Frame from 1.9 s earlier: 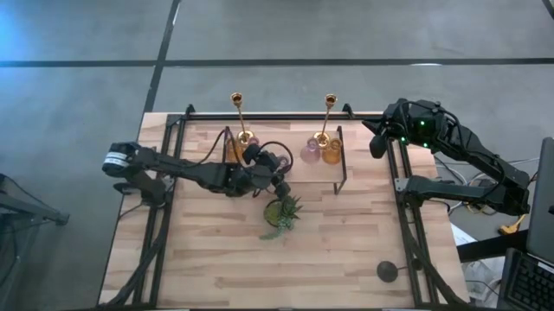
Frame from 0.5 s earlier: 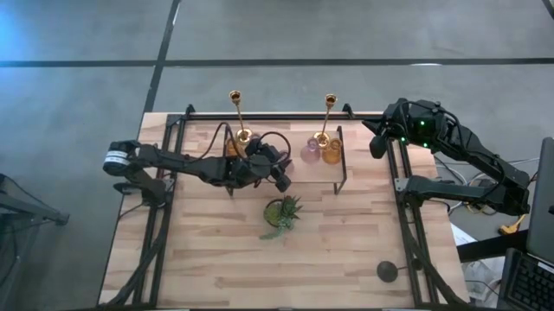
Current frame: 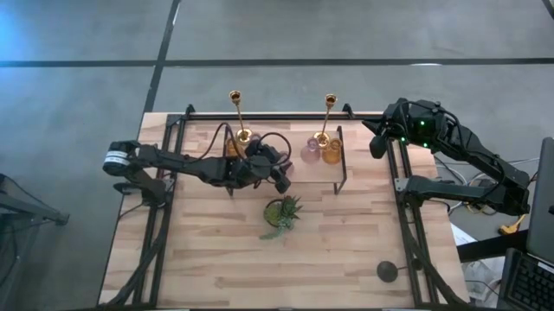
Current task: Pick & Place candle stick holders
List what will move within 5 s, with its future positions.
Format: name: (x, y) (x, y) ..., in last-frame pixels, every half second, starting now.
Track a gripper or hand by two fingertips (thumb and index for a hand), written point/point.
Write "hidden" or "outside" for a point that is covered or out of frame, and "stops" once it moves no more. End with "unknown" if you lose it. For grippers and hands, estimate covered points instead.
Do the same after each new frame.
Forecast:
robot's left gripper: (284, 153)/(291, 161) (284, 154)/(292, 163) (280, 149)/(288, 159) (279, 149)/(287, 160) (282, 154)/(290, 163) (280, 152)/(288, 161) (279, 151)/(287, 161) (278, 149)/(288, 161) (277, 147)/(286, 160) (251, 150)/(253, 167) (251, 140)/(253, 156)

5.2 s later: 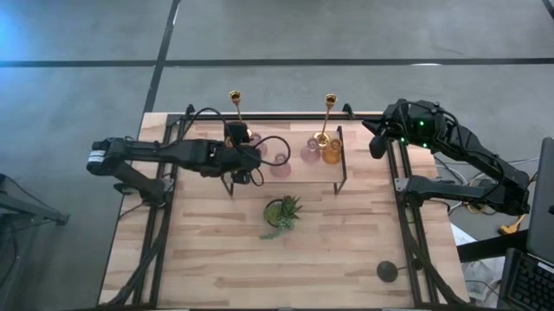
robot's left gripper: (251, 137)/(252, 153) (251, 135)/(253, 150) (252, 138)/(254, 153) (251, 139)/(252, 155) (252, 142)/(253, 157) (251, 140)/(252, 156) (253, 137)/(255, 153) (255, 142)/(258, 160) (228, 182)/(228, 189) (207, 183)/(207, 183) (205, 193)/(205, 193)

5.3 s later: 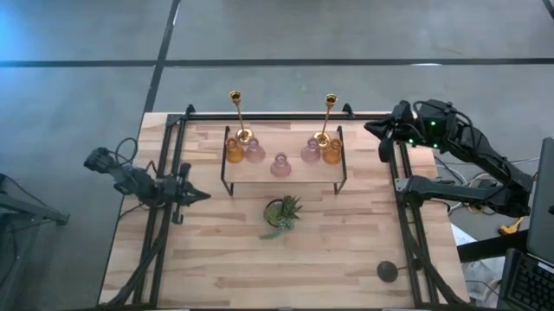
robot's right gripper: (364, 126)/(364, 124) (374, 133)/(374, 132) (354, 164)/(354, 164) (366, 193)/(366, 193) (379, 209)/(379, 209) (406, 235)/(406, 235) (395, 241)/(394, 241) (411, 247)/(411, 247) (411, 257)/(411, 257) (409, 259)/(408, 258) (408, 260)/(400, 255)

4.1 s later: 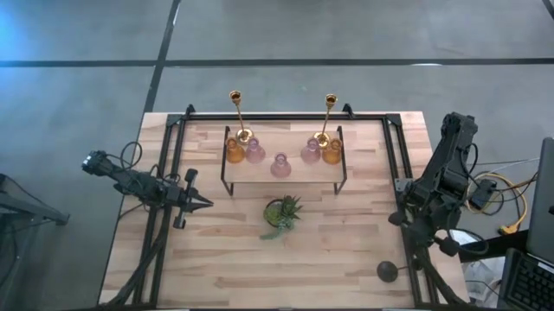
black candlestick holder: (398, 270) (398, 270) (398, 270) (398, 270) (398, 270) (400, 270) (397, 259) (389, 221) (387, 181) (390, 147) (392, 119)
robot's right gripper: (411, 258)/(411, 258) (407, 258)/(405, 256) (409, 262)/(400, 256) (412, 272)/(402, 266) (412, 279)/(403, 274) (408, 279)/(403, 277) (403, 275)/(403, 274) (390, 215)/(390, 215) (394, 155)/(394, 155) (401, 123)/(401, 123) (414, 103)/(414, 103)

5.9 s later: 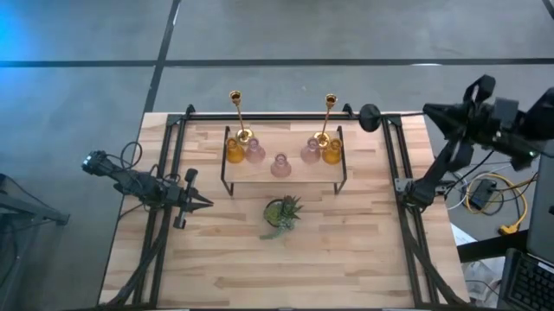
black candlestick holder: (398, 115) (376, 100) (350, 67) (330, 52) (313, 50) (304, 60) (298, 74) (293, 82) (291, 87) (296, 83) (303, 77)
human hand: outside outside outside outside (399, 303)/(402, 289) (382, 293)/(387, 274) (370, 281)/(377, 265) (361, 277)/(368, 261) (355, 274)/(362, 258) (365, 276)/(372, 260) (378, 283)/(383, 266)
robot's right gripper: (424, 109)/(424, 109) (396, 98)/(396, 98) (348, 67)/(348, 67) (344, 33)/(344, 33) (318, 31)/(318, 31) (310, 44)/(310, 44) (306, 58)/(306, 58) (305, 63)/(305, 63) (297, 68)/(297, 68) (293, 73)/(293, 73) (311, 55)/(311, 55)

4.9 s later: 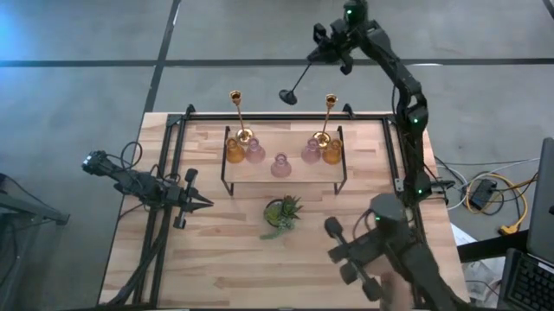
black candlestick holder: (300, 80) (312, 66) (314, 86) (303, 96) (291, 106) (287, 111) (288, 114) (287, 118) (283, 120) stops
human hand: (373, 278)/(379, 261) (396, 302)/(401, 284) outside outside outside outside outside outside outside outside outside
robot's right gripper: (307, 59)/(307, 59) (322, 46)/(322, 46) (321, 68)/(321, 68) (307, 86)/(307, 86) (286, 96)/(286, 96) (284, 87)/(284, 87) (282, 97)/(282, 97) (280, 106)/(280, 106) (275, 110)/(275, 110) (275, 114)/(275, 114) (275, 115)/(275, 115)

